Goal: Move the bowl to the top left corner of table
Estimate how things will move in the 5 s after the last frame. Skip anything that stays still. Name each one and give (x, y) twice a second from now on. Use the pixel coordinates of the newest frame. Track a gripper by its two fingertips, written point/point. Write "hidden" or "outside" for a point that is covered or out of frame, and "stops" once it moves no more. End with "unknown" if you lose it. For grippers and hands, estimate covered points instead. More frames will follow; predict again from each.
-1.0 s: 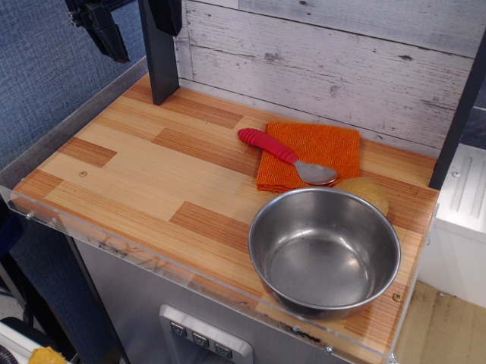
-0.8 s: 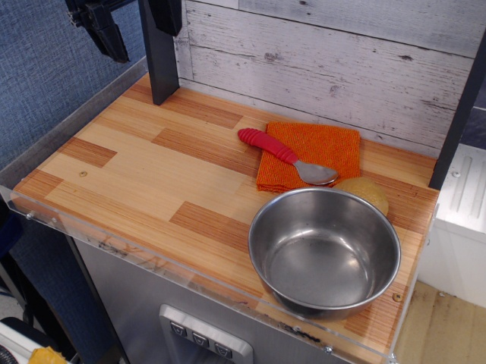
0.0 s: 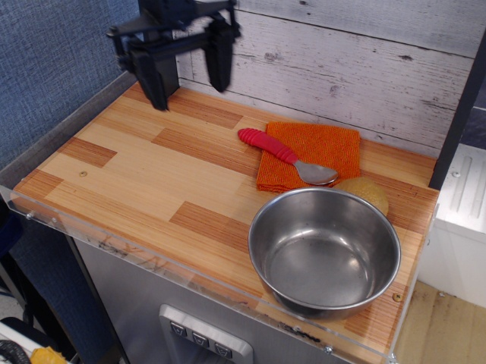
steel bowl: (324, 253) (324, 253) (324, 253) (324, 253) (324, 253) (324, 253) (326, 249) (332, 237) (330, 202) (238, 113) (167, 86)
black gripper: (163, 109)/(221, 92) (185, 156)/(251, 152) (192, 192)/(259, 200) (223, 223)/(290, 230) (219, 240)/(284, 247) (218, 245)/(271, 251) (244, 258)/(261, 258) (253, 249)/(269, 248) (248, 208)/(264, 206) (167, 128)/(181, 124) (106, 101)/(121, 96)

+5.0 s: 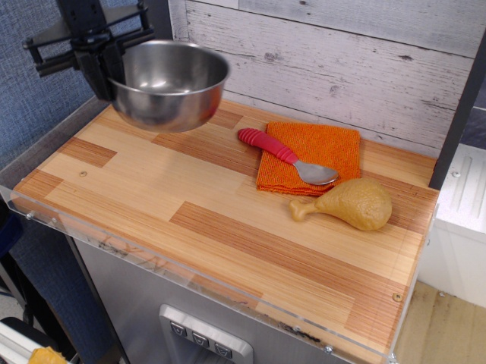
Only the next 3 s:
steel bowl: (167, 86) (154, 104) (154, 113) (155, 115) (150, 115) stops
black gripper: (106, 101)/(121, 96) (102, 117)/(117, 112) (104, 133)/(118, 127) (104, 143)/(124, 133) (85, 152)/(124, 131) (96, 140)/(140, 119) (112, 77)/(161, 55)

